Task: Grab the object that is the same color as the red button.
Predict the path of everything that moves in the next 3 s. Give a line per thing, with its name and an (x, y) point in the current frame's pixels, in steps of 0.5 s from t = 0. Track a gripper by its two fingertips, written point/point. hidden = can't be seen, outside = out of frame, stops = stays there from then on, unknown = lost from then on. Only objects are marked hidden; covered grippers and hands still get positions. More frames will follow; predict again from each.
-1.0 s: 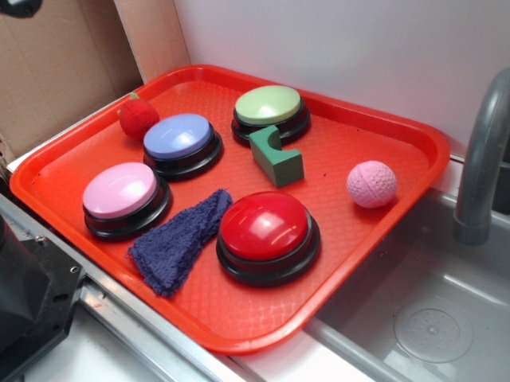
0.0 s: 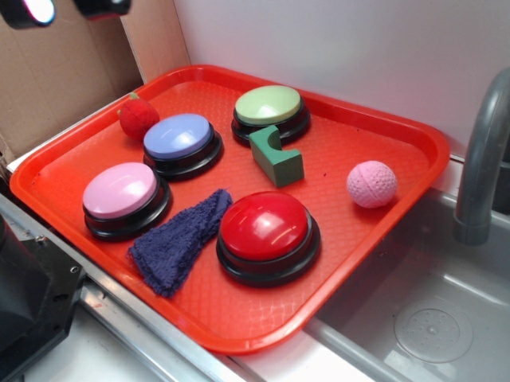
red plush strawberry: (139, 119) (139, 119) (139, 119) (139, 119) (139, 109) (141, 80) (154, 49)
robot's right gripper: (48, 29)/(108, 19) (91, 61)/(150, 37) (112, 99)/(162, 73) (121, 142)/(167, 120) (127, 143)/(163, 128) (131, 100)/(166, 94) (161, 75)/(194, 76)

